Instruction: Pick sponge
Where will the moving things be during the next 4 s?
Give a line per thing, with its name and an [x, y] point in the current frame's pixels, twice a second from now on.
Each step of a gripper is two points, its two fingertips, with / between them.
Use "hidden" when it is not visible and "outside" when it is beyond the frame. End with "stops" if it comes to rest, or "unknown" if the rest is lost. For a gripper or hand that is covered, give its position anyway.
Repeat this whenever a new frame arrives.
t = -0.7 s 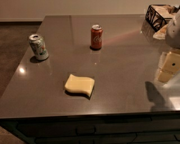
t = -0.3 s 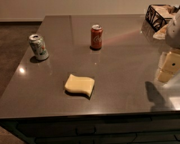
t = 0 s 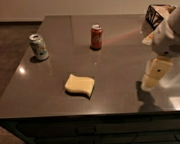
yellow sponge: [80, 85] [80, 85] [80, 85] [80, 85] [80, 85] [79, 84] [77, 80] [75, 73] [71, 65]
robot gripper: [145, 89]/[143, 42] [119, 96]/[119, 52] [101, 101]/[104, 57] [88, 105]/[93, 60] [80, 103]/[85, 66] [78, 96]/[82, 75] [77, 89]/[80, 73] [75, 82]/[78, 67] [73, 74]/[76, 58]

